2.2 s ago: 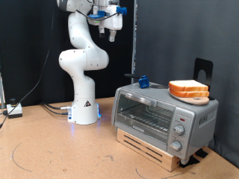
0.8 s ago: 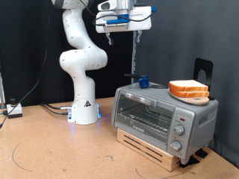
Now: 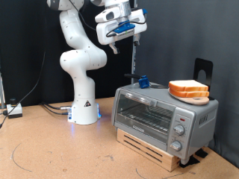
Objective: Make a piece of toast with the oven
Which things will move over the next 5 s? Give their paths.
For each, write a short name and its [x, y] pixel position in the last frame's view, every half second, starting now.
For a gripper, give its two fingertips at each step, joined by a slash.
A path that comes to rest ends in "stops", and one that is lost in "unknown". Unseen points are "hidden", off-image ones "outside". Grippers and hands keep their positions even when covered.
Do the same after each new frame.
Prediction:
glass oven door with gray handle: [143, 117] [143, 117] [143, 117] [143, 117] [143, 117] [141, 119] [138, 121] [136, 124] [133, 126] [134, 126] [135, 125]
gripper: [118, 53]/[135, 46] [118, 63]/[134, 55] [122, 66]/[134, 56] [120, 86]/[132, 76] [119, 100]/[131, 91] [116, 103]/[128, 95] [101, 111]/[116, 104] [93, 121]/[109, 114] [89, 124]/[105, 117] [90, 123]/[106, 117] [95, 122]/[110, 113]

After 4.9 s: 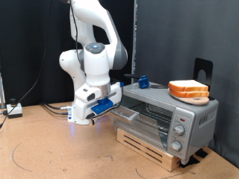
glass oven door with gray handle: [135, 125] [136, 123] [137, 123] [137, 122] [131, 128] [125, 148] stops
gripper: [93, 123]/[109, 115] [98, 119]/[113, 109] [100, 115]/[115, 105] [100, 113]/[116, 103] [102, 107]/[118, 97] [95, 108]/[112, 100] [89, 114]/[107, 105] [104, 95]/[118, 80] [104, 81]/[117, 66] [125, 65]/[128, 50] [130, 58]/[129, 47]

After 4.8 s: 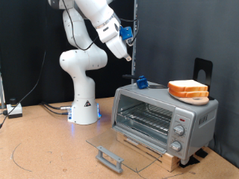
gripper: [129, 59]/[128, 48] [139, 52]/[135, 44] [143, 45]/[139, 39] [135, 47]/[134, 43] [131, 53]/[129, 48] [138, 57]/[137, 56] [140, 69]/[137, 65] [145, 75]/[141, 71] [147, 78]/[142, 74] [144, 82]/[140, 76] [144, 84]/[140, 79]

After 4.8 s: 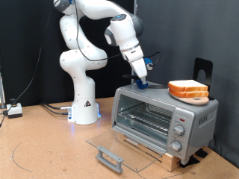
black-handled fork with blue grip block: [143, 82] [144, 82] [144, 83] [144, 83] [149, 78] [151, 72] [148, 67] [137, 66] [126, 66] [122, 68] [120, 71]
gripper: [144, 83]/[140, 78] [144, 86]/[141, 80] [145, 87]/[142, 82] [145, 86]/[143, 83] [148, 83]/[146, 80] [152, 72]/[149, 70] [150, 68]/[148, 66] [136, 69]/[136, 66] [122, 69]/[123, 66] [117, 73]/[117, 70] [114, 75]/[115, 72]

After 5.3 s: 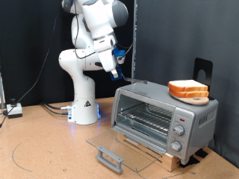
black-handled fork with blue grip block: [118, 73] [126, 77] [133, 80] [140, 78] [142, 78] [140, 79] stops
gripper: [117, 76]/[118, 73] [124, 81]/[125, 77] [132, 83]/[132, 79] [139, 81]/[139, 78] [140, 81]/[140, 77] [138, 82]/[138, 78] stops

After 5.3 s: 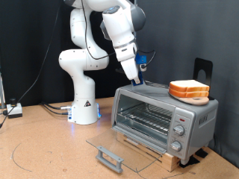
black-handled fork with blue grip block: [140, 79] [141, 80] [142, 80] [144, 80] [144, 78] [145, 76] [145, 75] [145, 74] [144, 72] stops
gripper: [138, 82]/[138, 78] [136, 83]/[137, 78] [139, 82]/[139, 79] [142, 83]/[142, 79] [143, 81]/[143, 77] [143, 79]/[143, 76] [143, 78]/[143, 75] [143, 76]/[143, 73] [143, 75]/[143, 72] stops

